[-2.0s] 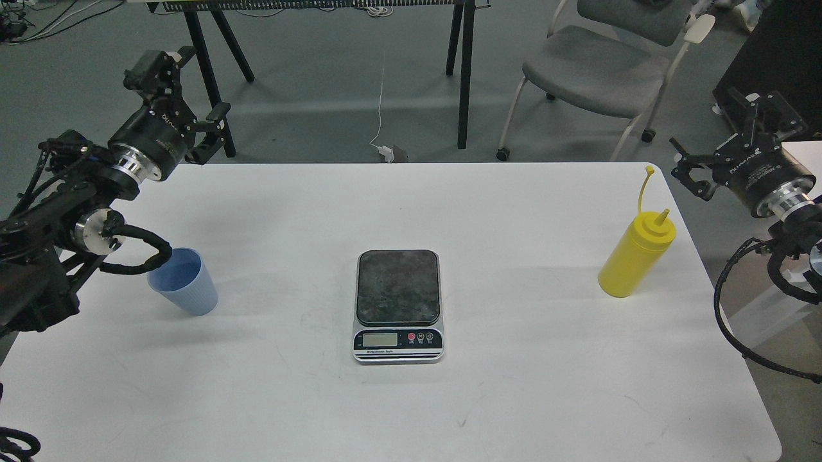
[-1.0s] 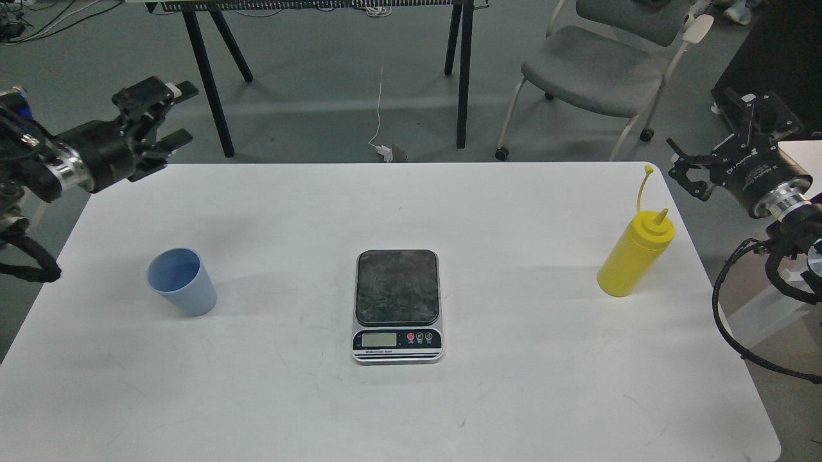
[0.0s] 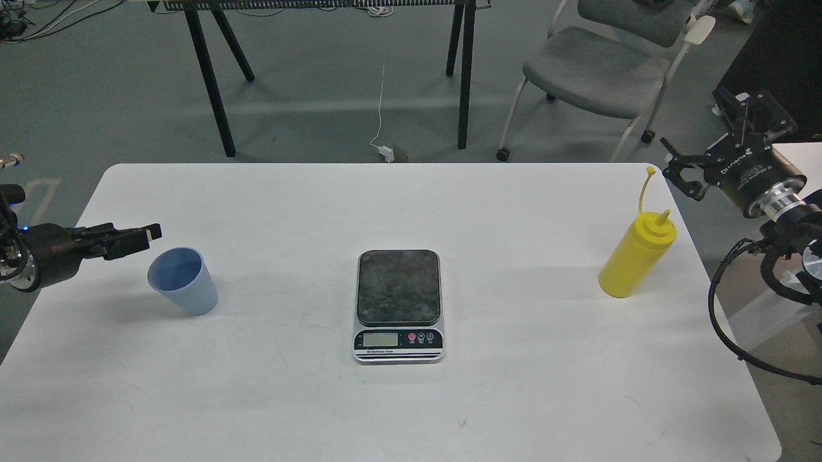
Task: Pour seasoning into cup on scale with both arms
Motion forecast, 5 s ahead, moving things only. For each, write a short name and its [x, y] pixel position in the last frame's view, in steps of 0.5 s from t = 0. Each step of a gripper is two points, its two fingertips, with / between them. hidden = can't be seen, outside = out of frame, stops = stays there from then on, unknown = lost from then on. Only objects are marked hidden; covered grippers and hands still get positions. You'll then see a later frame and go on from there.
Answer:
blue plastic cup: [184, 282] [184, 282] [184, 282] [183, 281] [182, 280] [196, 258] [284, 221] [372, 246] [415, 255] stops
robot's left gripper: [156, 231]/[113, 229] [173, 261]/[131, 260] [162, 267]/[140, 266] [154, 265]/[150, 265] [156, 266]/[156, 266] [162, 247]/[162, 247] [284, 196]/[284, 196] [386, 225]/[386, 225] [414, 228]/[414, 228] stops

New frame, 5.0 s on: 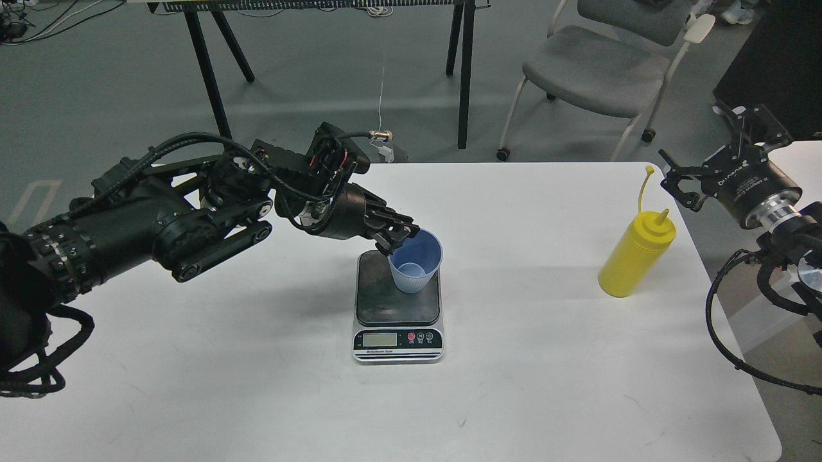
yellow squeeze bottle: [637, 254] [637, 254] [637, 254] [637, 254] [637, 254] [633, 250] [634, 248] [661, 235] [620, 149] [517, 72] [409, 127]
robot's left gripper: [415, 234]/[408, 225] [407, 153]/[384, 138] outside outside/[168, 9] outside/[146, 11] outside/[149, 13] outside/[135, 8] outside/[139, 11] outside/[152, 11] outside/[184, 15] outside/[204, 19]
robot's right gripper: [719, 105]/[665, 148] [734, 101]/[677, 144] [805, 206]/[740, 228] [739, 294]/[682, 302] [692, 257]/[638, 265] [685, 237]/[631, 246] [669, 223]/[628, 229] [670, 228]/[653, 230] [620, 133]/[607, 147] [492, 81]/[500, 89] [395, 143]/[407, 140]

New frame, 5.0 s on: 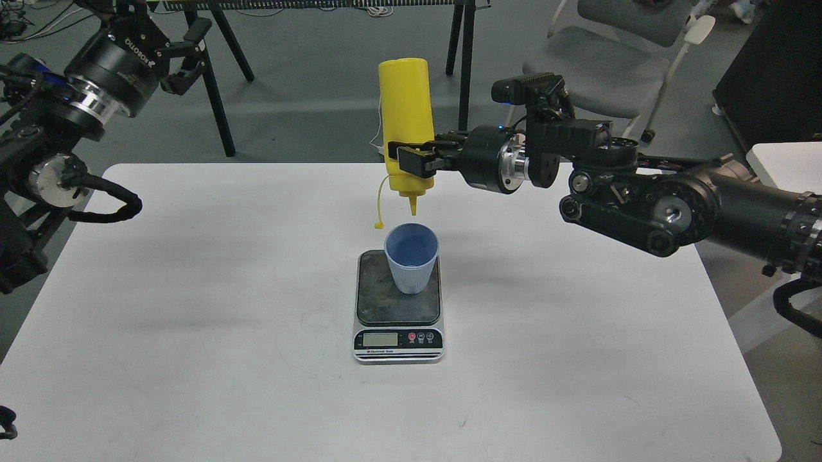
yellow squeeze bottle: [407, 128] [403, 138] [398, 146] [475, 106] [574, 66] [612, 144] [620, 209] [627, 258] stops
robot's left gripper: outside/[204, 19] outside/[205, 19] outside/[205, 19] outside/[207, 20] outside/[206, 22] outside/[200, 38] outside/[196, 54] [156, 3]/[196, 59] [155, 3]/[195, 59] [157, 3]/[197, 59] [163, 0]/[204, 57]
robot's right gripper: [395, 144]/[407, 141] [387, 164]/[399, 159] [386, 166]/[398, 161] [425, 70]/[432, 82] [584, 51]/[565, 64] [672, 168]/[652, 173] [646, 216]/[628, 217] [640, 250]/[618, 251] [648, 258]/[593, 262] [671, 269]/[614, 275] [777, 248]/[712, 266]

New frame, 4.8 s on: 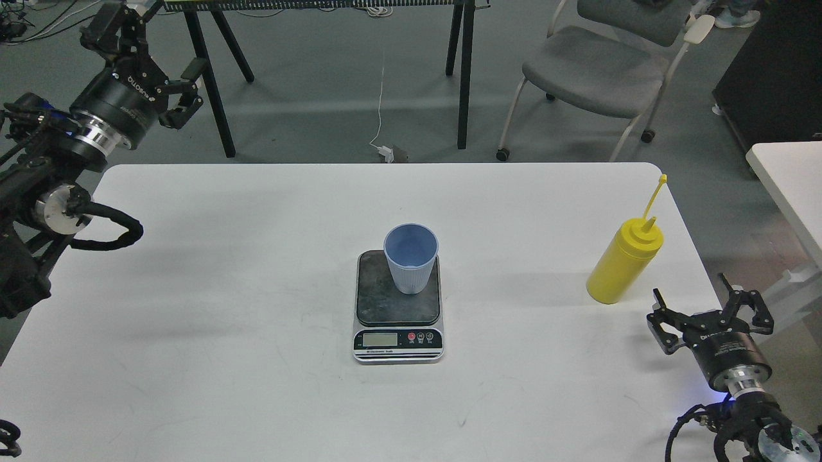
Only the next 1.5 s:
robot's left gripper: [160, 3]/[200, 59] outside/[205, 52] [138, 11]/[180, 65] [134, 13]/[176, 67]
robot's right gripper: [720, 277]/[660, 290] outside/[776, 154] [670, 10]/[611, 63] [646, 27]/[591, 79]

